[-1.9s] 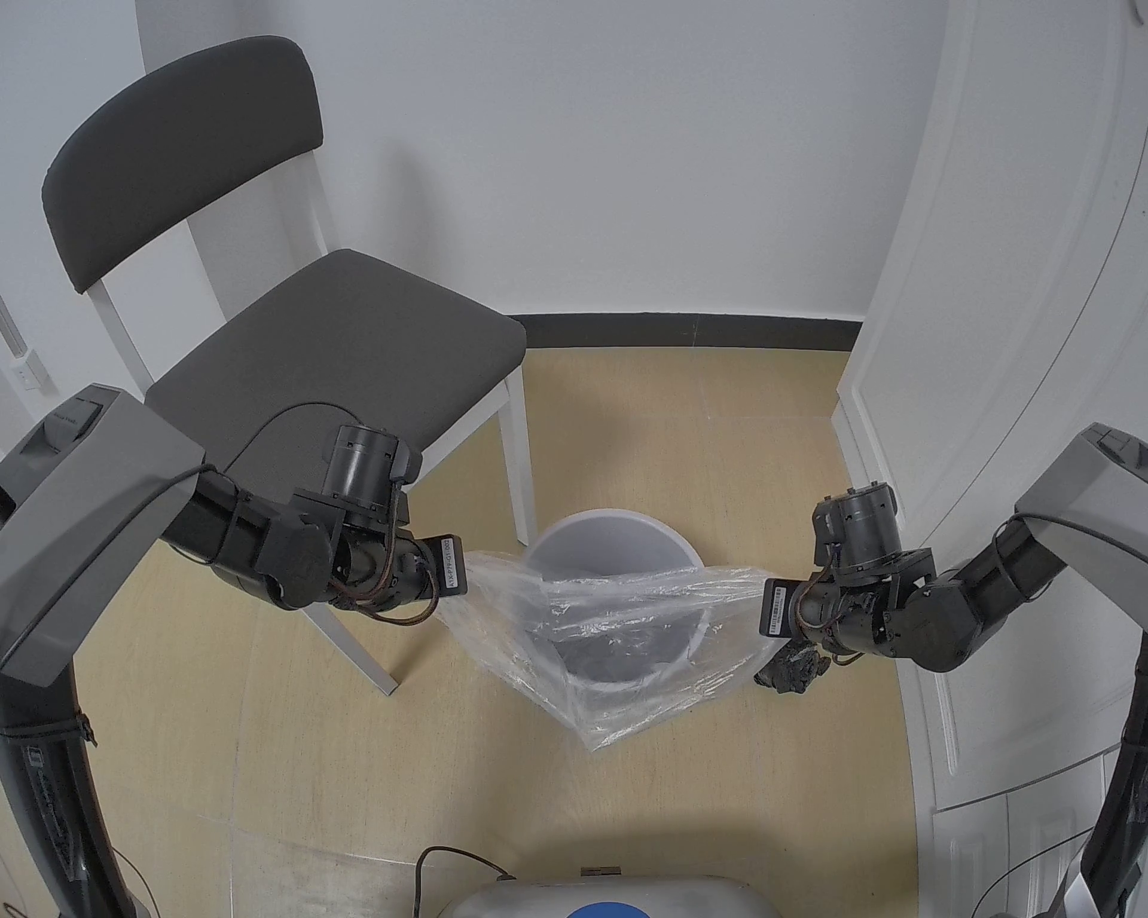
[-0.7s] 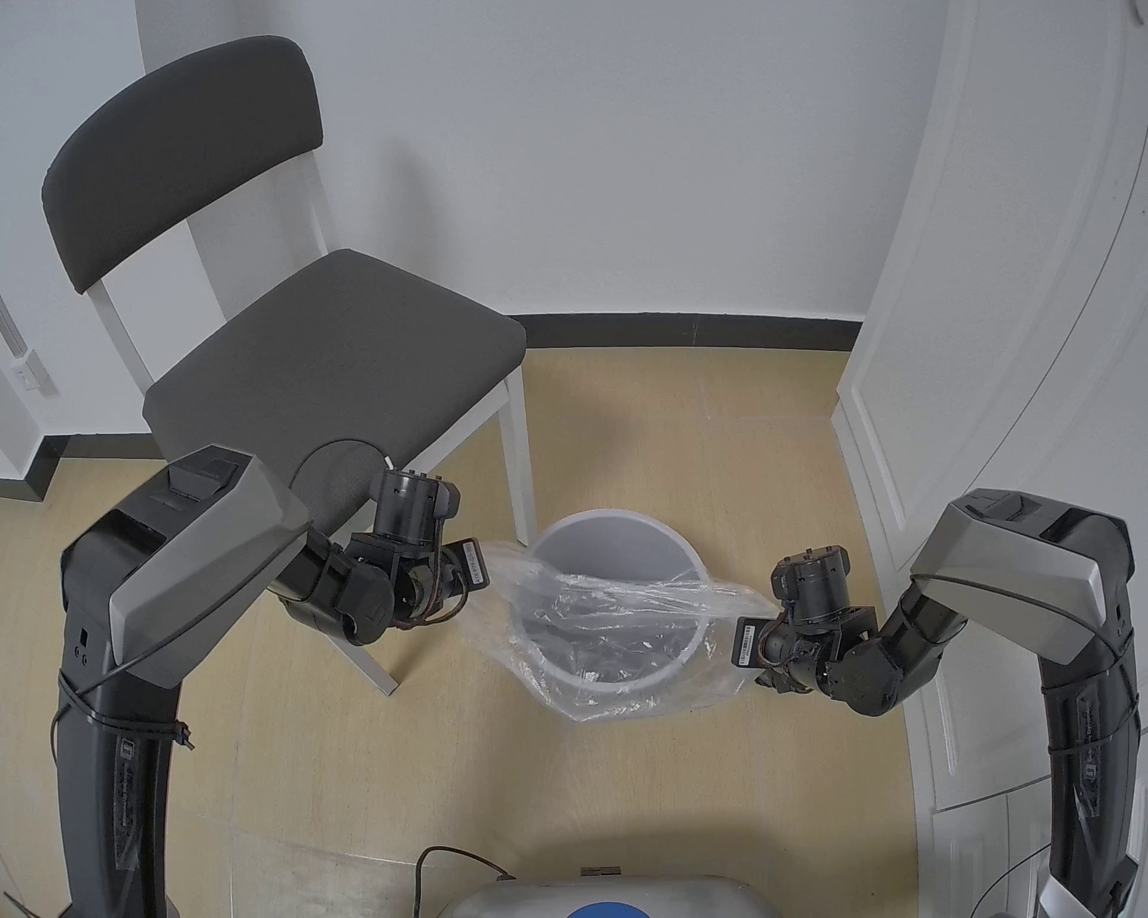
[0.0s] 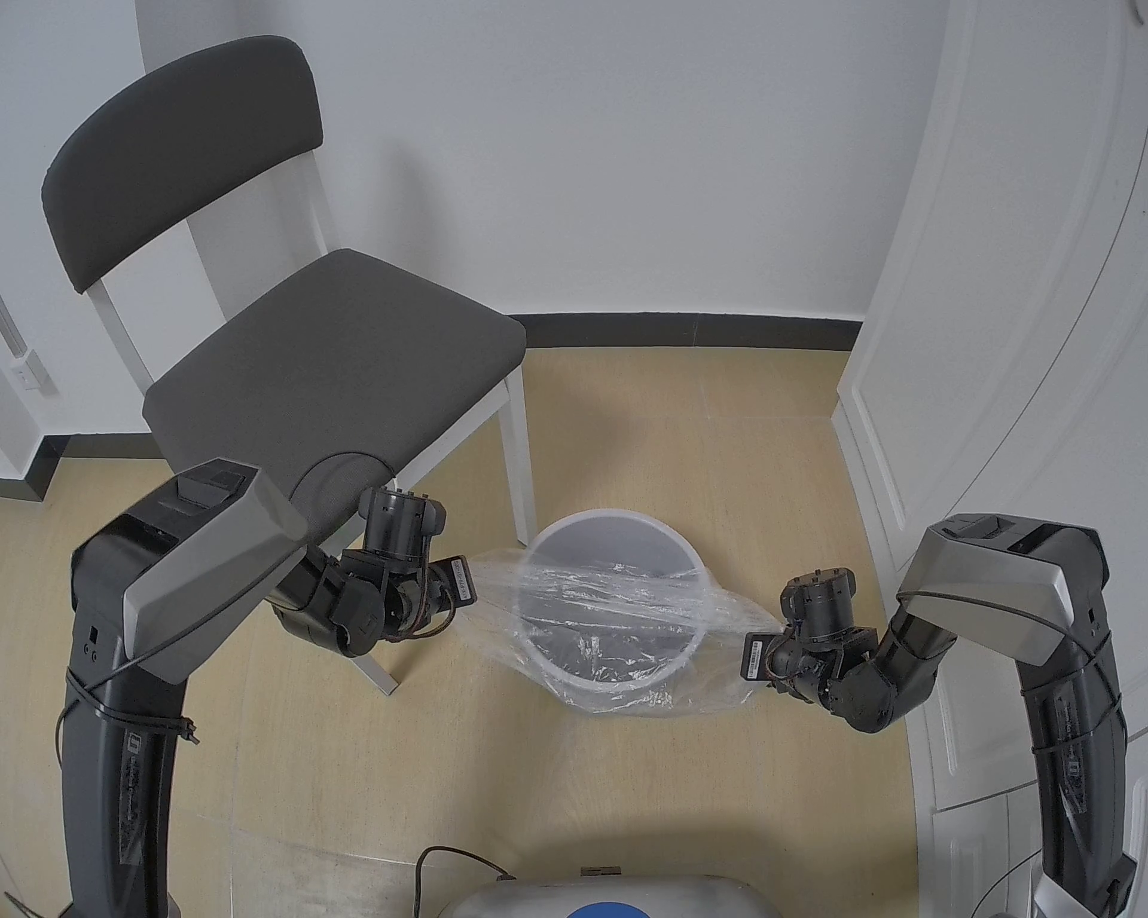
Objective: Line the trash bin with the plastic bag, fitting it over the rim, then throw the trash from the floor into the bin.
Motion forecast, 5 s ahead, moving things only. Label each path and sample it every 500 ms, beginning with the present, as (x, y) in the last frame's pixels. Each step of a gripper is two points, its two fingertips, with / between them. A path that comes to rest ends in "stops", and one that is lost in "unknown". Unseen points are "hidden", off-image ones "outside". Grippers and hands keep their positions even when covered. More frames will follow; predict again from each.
clear plastic bag: (613, 633) (616, 640) (622, 647) (638, 651) (644, 644) (649, 637) (650, 633) (650, 630) (631, 629) stops
robot's left gripper: (442, 584)/(446, 583) (457, 583)/(462, 582) (459, 583)/(464, 582) (430, 603)/(504, 585) (400, 605)/(472, 593) (384, 603)/(456, 591) (392, 608)/(466, 598) (373, 618)/(447, 617) (365, 620)/(439, 618) (394, 595)/(473, 589) (399, 570)/(482, 563)
robot's right gripper: (763, 643)/(767, 643) (747, 641)/(758, 640) (719, 650)/(778, 651) (778, 648)/(820, 653) (794, 645)/(835, 649) (816, 654)/(852, 653) (798, 602)/(829, 609) (814, 617)/(831, 633) (831, 608)/(849, 621) (785, 568)/(829, 566) (762, 527)/(845, 511)

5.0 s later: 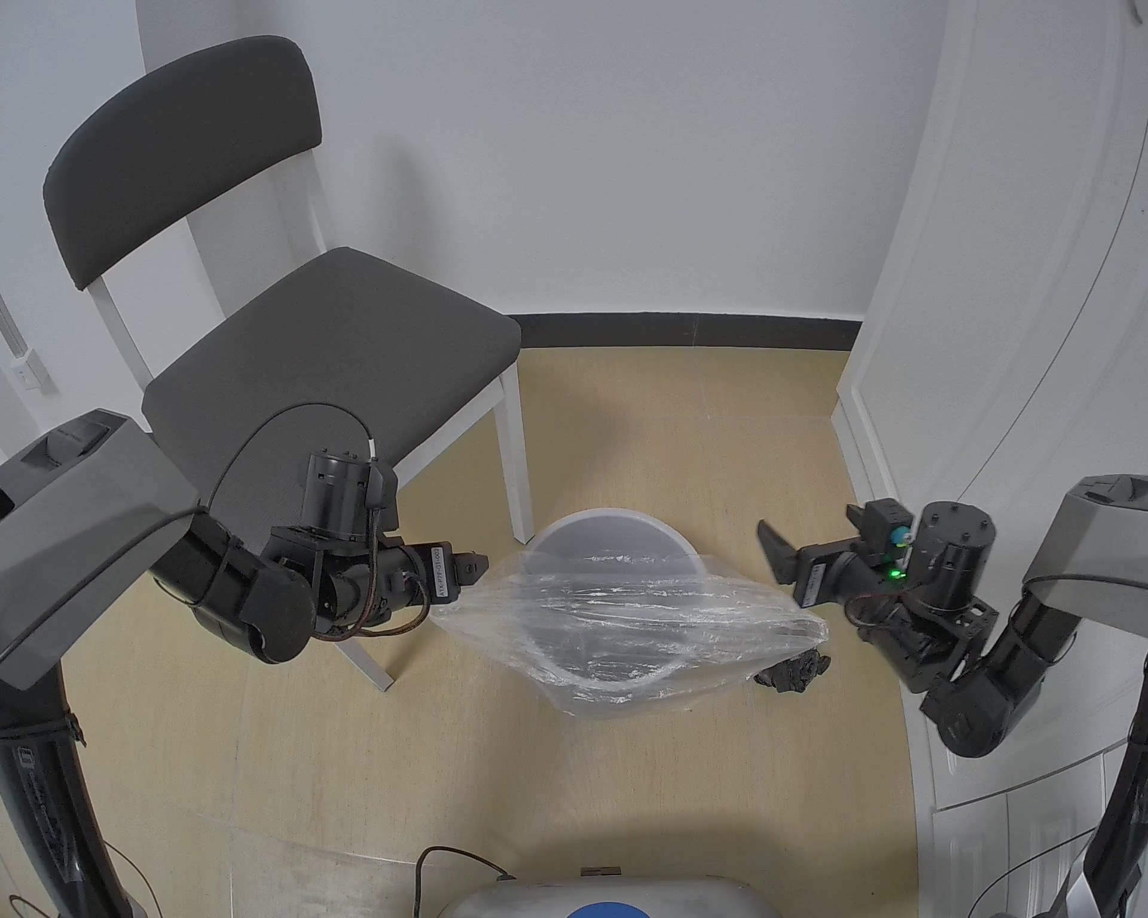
clear plastic bag: (628, 629) (625, 629) (621, 631) (616, 634) (611, 634) (606, 633) (605, 633) (605, 633) (607, 612) (612, 593) (619, 583)
robot's left gripper: (399, 570)/(482, 563) (402, 566)/(489, 563) (396, 544)/(485, 540) (395, 543)/(485, 539) (396, 542)/(485, 538) (391, 538)/(480, 534) stops
robot's right gripper: (762, 527)/(845, 511) (652, 563)/(722, 496) (651, 646)/(704, 574) (637, 701)/(688, 622) (623, 628)/(679, 554) (635, 640)/(689, 571) (639, 645)/(687, 584) (659, 596)/(662, 592) (670, 547)/(673, 544) (674, 502)/(677, 500) (681, 477)/(685, 475)

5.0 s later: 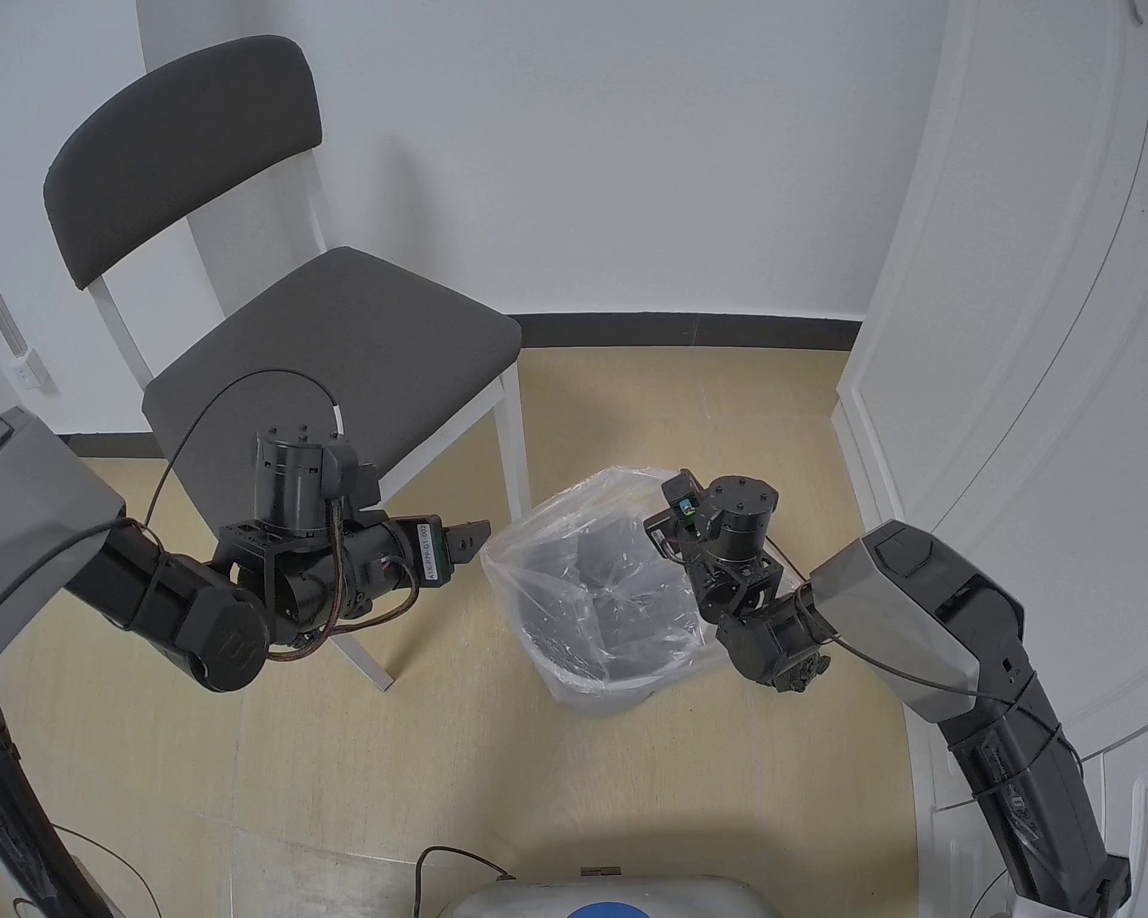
robot's left gripper: (393, 533)/(483, 528) (393, 532)/(483, 529) (393, 532)/(483, 529) (393, 532)/(483, 529) (397, 534)/(487, 533) (417, 559)/(506, 561) (470, 554)/(558, 560) (507, 540)/(587, 559) (537, 537)/(556, 541) (517, 513)/(521, 514) (487, 512)/(549, 521)
robot's right gripper: (681, 477)/(685, 475) (672, 447)/(676, 446) (654, 468)/(684, 455) (627, 497)/(700, 464) (633, 520)/(709, 479) (667, 525)/(747, 499) (682, 544)/(761, 522) (690, 541)/(767, 523) (700, 540)/(776, 523) (698, 526)/(773, 512) (696, 522)/(770, 510)

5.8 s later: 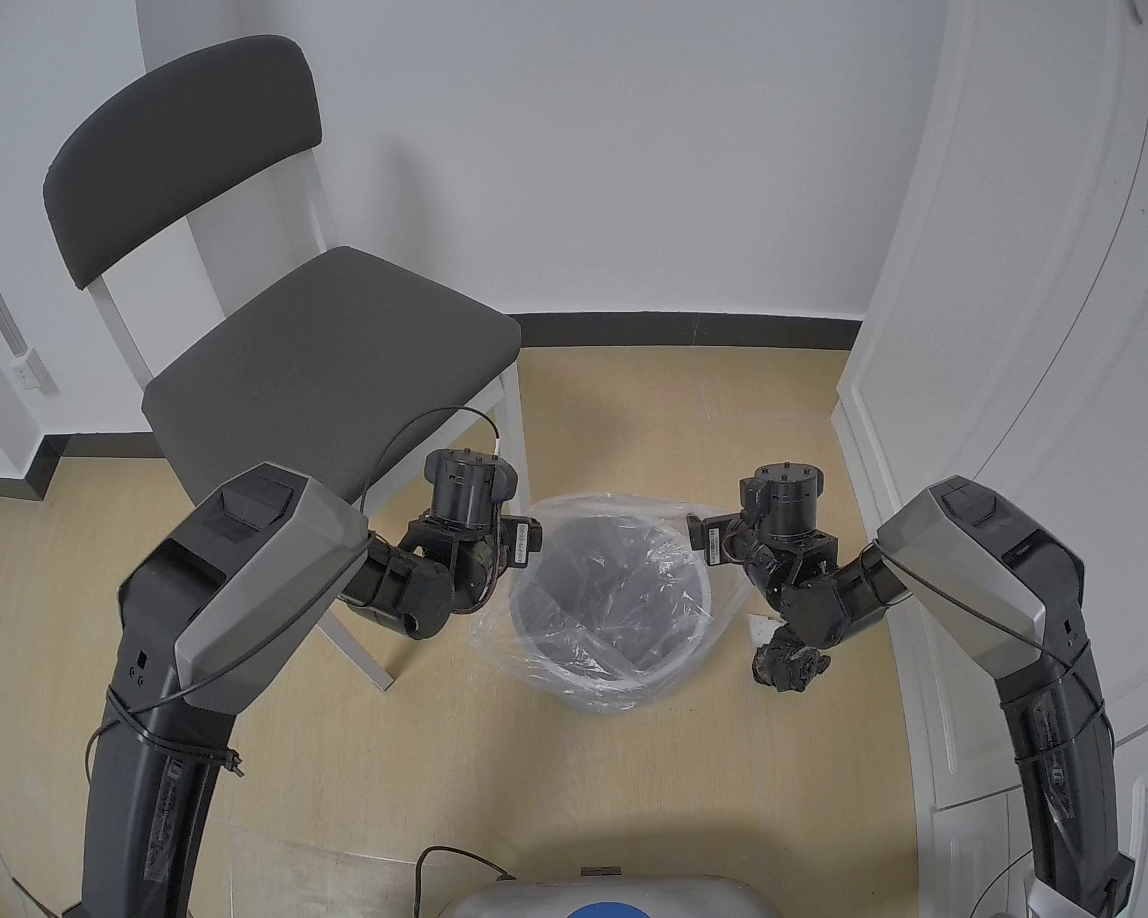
robot's left gripper: (447, 517)/(527, 524) (443, 506)/(519, 510) (434, 527)/(507, 532) (426, 540)/(499, 542) (418, 539)/(496, 536) (413, 544)/(497, 542) (407, 563)/(494, 562) (418, 566)/(502, 559) (428, 564)/(509, 556) (427, 590)/(505, 583) (419, 601)/(494, 593)
robot's right gripper: (695, 517)/(768, 504) (700, 495)/(771, 488) (704, 510)/(772, 504) (707, 532)/(775, 524) (717, 547)/(787, 535) (744, 534)/(817, 529) (763, 544)/(837, 550) (732, 517)/(805, 532) (718, 515)/(789, 531) (718, 548)/(786, 561) (727, 576)/(793, 586)

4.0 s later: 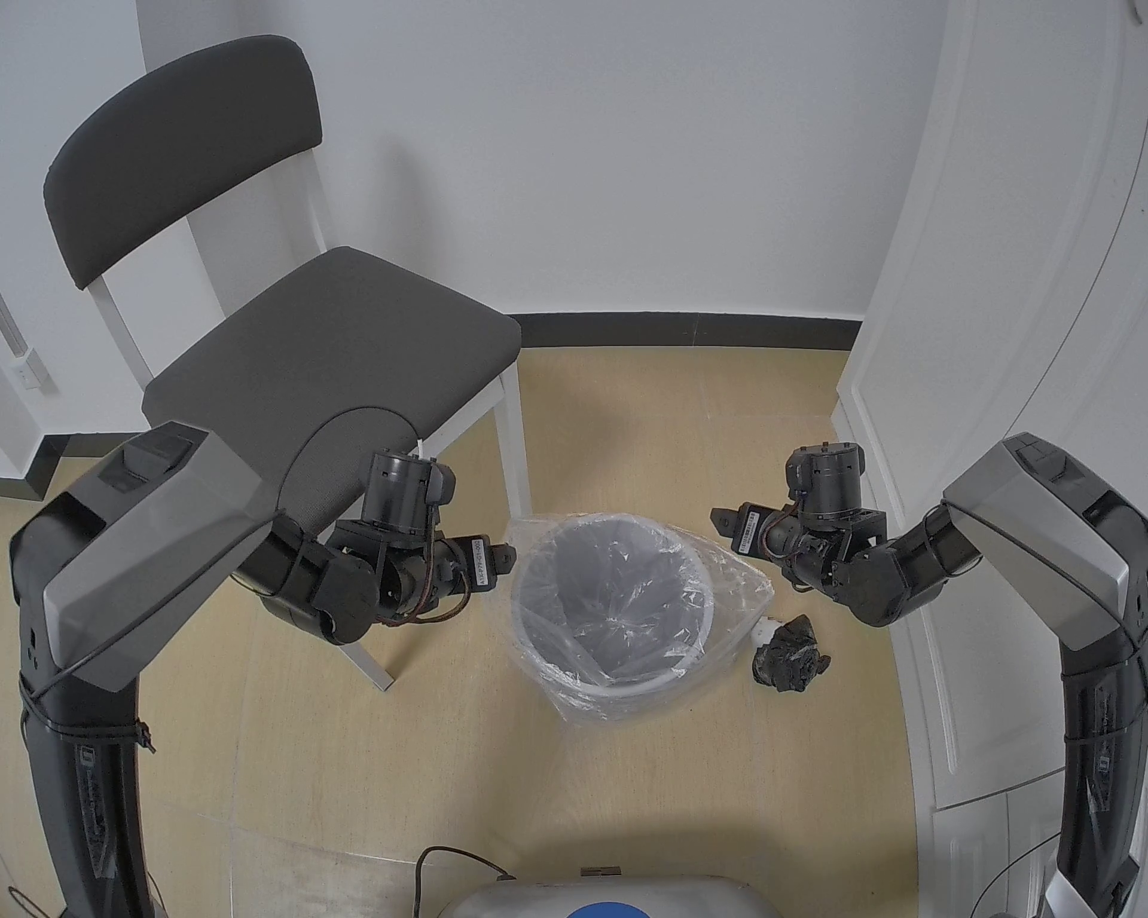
robot's left gripper: (428, 564)/(509, 556) (427, 590)/(505, 583) (419, 601)/(494, 593) (423, 615)/(495, 606) (424, 627)/(495, 620) (423, 634)/(494, 627) (423, 632)/(494, 625) (422, 636)/(494, 629) stops
robot's right gripper: (718, 515)/(789, 531) (718, 548)/(786, 561) (727, 576)/(793, 586) (721, 593)/(784, 603) (722, 593)/(784, 604) (729, 593)/(791, 604) (728, 593)/(790, 604) (729, 602)/(790, 616) (733, 593)/(794, 607) (728, 593)/(785, 611) (761, 570)/(819, 587)

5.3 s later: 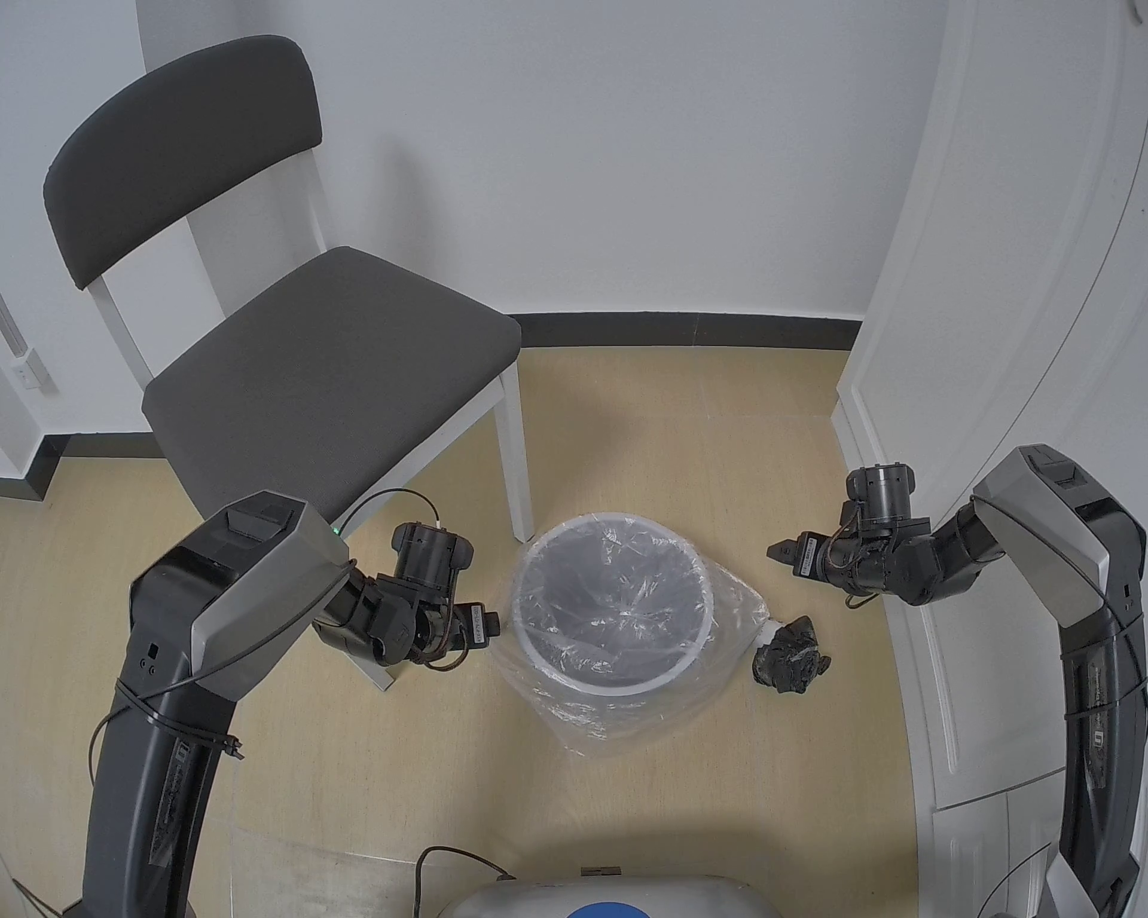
robot's left gripper: (421, 633)/(493, 627) (424, 617)/(494, 609) (420, 631)/(490, 632) (416, 618)/(487, 614) (410, 623)/(487, 618) (405, 619)/(484, 611) (385, 628)/(472, 619) (368, 638)/(468, 629) (373, 634)/(477, 623) (377, 612)/(475, 609) (365, 613)/(461, 625)
robot's right gripper: (773, 554)/(833, 568) (773, 554)/(833, 568) (767, 566)/(828, 579) (763, 574)/(825, 585) (751, 602)/(816, 601) (716, 607)/(782, 596) (728, 599)/(795, 591) (786, 573)/(859, 568) (781, 554)/(860, 546) (692, 611)/(769, 568) (637, 665)/(700, 606)

